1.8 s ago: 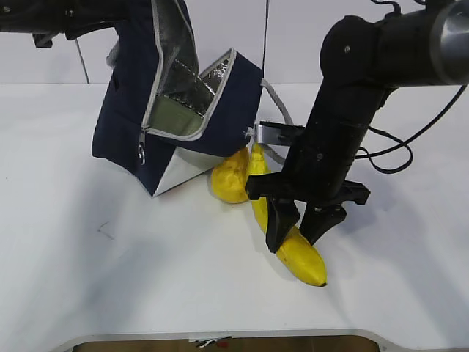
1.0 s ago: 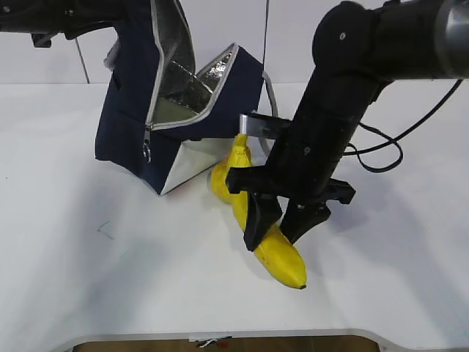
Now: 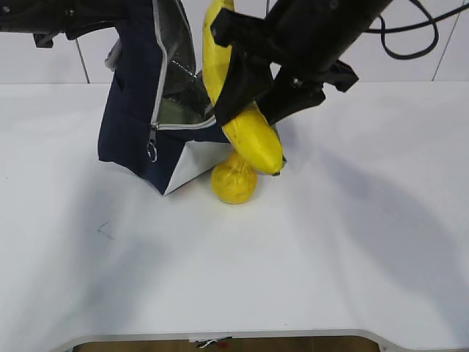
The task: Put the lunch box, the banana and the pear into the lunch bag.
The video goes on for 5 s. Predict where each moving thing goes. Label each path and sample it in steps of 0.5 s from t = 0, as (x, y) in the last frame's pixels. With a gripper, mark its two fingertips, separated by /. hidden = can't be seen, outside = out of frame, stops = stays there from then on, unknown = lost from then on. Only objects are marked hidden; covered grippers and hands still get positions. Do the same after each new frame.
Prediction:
yellow banana: (233, 89) (207, 61) (194, 57) (193, 71) (196, 90) (202, 111) hidden hidden hidden hidden hidden
navy lunch bag with grey zipper: (177, 98) (178, 100) (178, 102) (177, 103) (178, 103) (178, 103) (176, 104) (175, 105) (166, 111) (163, 116) (163, 116)
robot's left gripper: (123, 10)/(124, 9) (126, 14)/(127, 12) (127, 19)/(128, 18) (127, 20)/(128, 19) (128, 21)/(128, 19) (129, 21)/(129, 20) (129, 25)/(130, 24) (129, 29)/(130, 28) (127, 63)/(128, 63) (122, 83)/(123, 83) (121, 83)/(122, 82)
robot's right gripper: (222, 120)/(251, 128) (190, 77)/(218, 88) (189, 66)/(212, 77) (179, 94)/(200, 106) (179, 93)/(202, 106) (174, 88)/(206, 106) (197, 71)/(226, 88) (192, 29)/(219, 50) (233, 72)/(266, 86) (252, 131)/(284, 139) (232, 150)/(261, 158)

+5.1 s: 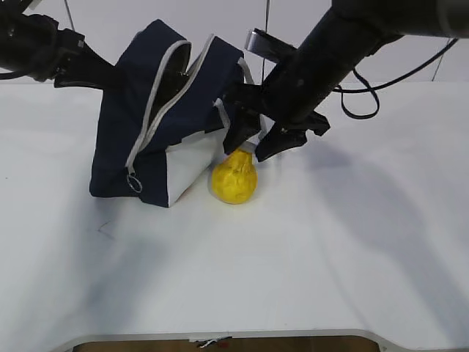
yellow pear: (234, 177) (234, 177) (234, 177) (234, 177) (232, 177) (231, 180) (230, 182) (226, 177) (208, 129) (178, 61) (183, 84)
robot's left gripper: (121, 83)/(122, 82) (121, 83)/(122, 82) (121, 83)/(121, 82) (120, 82)/(121, 82) (119, 82)/(120, 82) (119, 83)/(119, 82) (118, 83)/(119, 83) (118, 82)/(119, 82) (118, 82)/(119, 82) (122, 78)/(123, 78) (132, 62)/(132, 61)
robot's right gripper: (229, 147)/(257, 155) (228, 146)/(254, 152) (221, 122)/(247, 128) (222, 134)/(248, 140) (223, 153)/(248, 158) (224, 153)/(247, 157) (228, 156)/(243, 159) (225, 156)/(241, 159) (213, 98)/(230, 105) (190, 12)/(207, 24) (194, 67)/(208, 74)

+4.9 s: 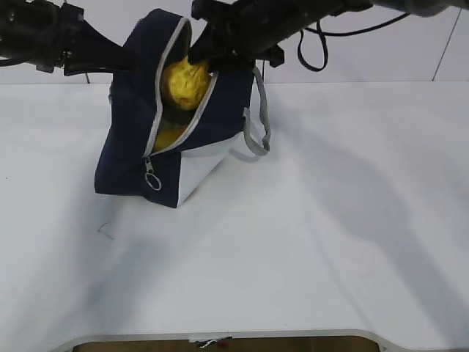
yellow banana: (183, 131) (185, 132) (186, 133) (185, 133) (184, 133) (183, 131) (202, 122) (230, 111) (236, 136) hidden hidden
yellow pear: (185, 82) (172, 95) (160, 107) (159, 107) (159, 107) (159, 107) hidden hidden hidden hidden hidden
navy lunch bag with grey zipper: (169, 110) (170, 110) (170, 110) (169, 111) (169, 111) (167, 111) (187, 110) (222, 106) (229, 105) (229, 115) (227, 123)
robot's left gripper: (131, 64)/(132, 63) (132, 61)/(133, 60) (132, 61)/(133, 60) (131, 65)/(132, 65) (131, 66)/(132, 66) (131, 67)/(132, 66) (132, 69)/(132, 68) (186, 71)/(186, 70) (199, 56)/(200, 55) (209, 70)/(211, 68) (185, 81)/(199, 66)
robot's right gripper: (195, 56)/(209, 64) (177, 65)/(204, 84) (204, 54)/(232, 73) (230, 75)/(257, 86) (223, 84)/(249, 97) (223, 95)/(242, 105) (234, 96)/(235, 97) (262, 46)/(263, 46) (270, 61)/(271, 61) (264, 60)/(273, 61) (254, 31)/(288, 36)

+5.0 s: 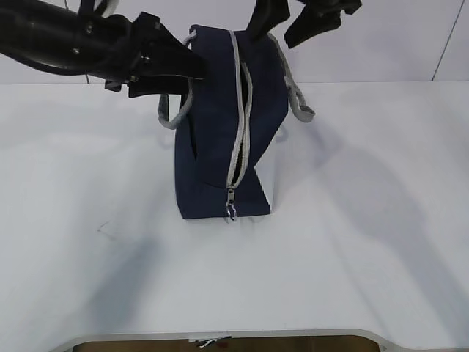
robot's left gripper: (190, 84)/(204, 69) (145, 95)/(157, 81) (67, 131)/(87, 128) (12, 104)/(37, 104) (5, 104)/(30, 105) (1, 105)/(27, 106) stops
robot's right gripper: (253, 37)/(286, 42) (272, 6)/(309, 13) (321, 69)/(353, 70) (358, 100)/(390, 91) (342, 112)/(371, 95) (294, 241)/(319, 214) (241, 195)/(269, 177) (225, 215)/(252, 198) (225, 224)/(251, 209) (219, 225)/(245, 210) (220, 220)/(241, 208)

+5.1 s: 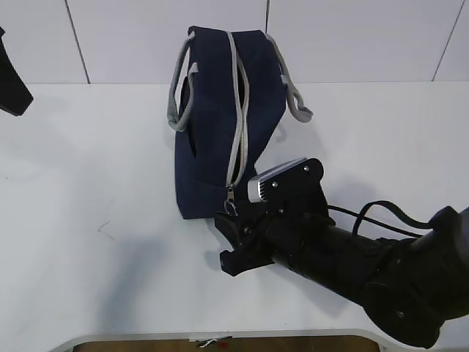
robot's right gripper: (220, 220)/(241, 209) (225, 223)/(239, 215) (228, 221)/(242, 214) (227, 218)/(241, 211) (224, 217)/(238, 210) (229, 214)/(233, 212) (231, 220)/(234, 218) (231, 213)/(234, 211) (226, 215)/(235, 211) (225, 221)/(235, 216) (230, 219)/(231, 219)

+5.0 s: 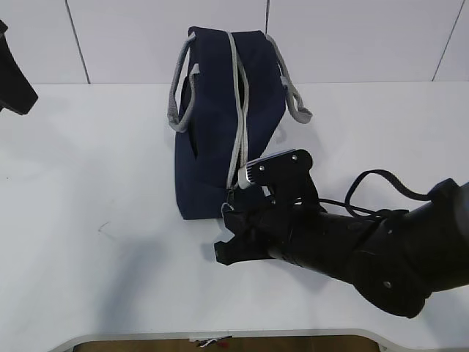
navy lunch bag with grey zipper: (227, 124) (227, 121) (225, 115) (224, 109) (224, 106) (224, 106) (220, 116) (213, 128) (204, 136) (200, 144) (202, 148)
robot's left gripper: (4, 105)/(28, 106) (4, 105)/(28, 106) (23, 114)/(45, 115) (100, 164)/(118, 172) (175, 154)/(193, 164) (192, 153)/(192, 153) (172, 162)/(172, 162) (160, 183)/(161, 183) (145, 201)/(145, 201) (143, 209)/(143, 209) (136, 184)/(160, 198)
robot's right gripper: (231, 220)/(231, 220) (239, 196)/(240, 195) (231, 143)/(232, 142) (235, 89)/(236, 89) (233, 64)/(234, 64) (233, 63)/(234, 63) (240, 35)/(241, 35) (246, 11)/(247, 11) (224, 6)/(225, 5) (215, 14)/(216, 14) (214, 26)/(215, 26)

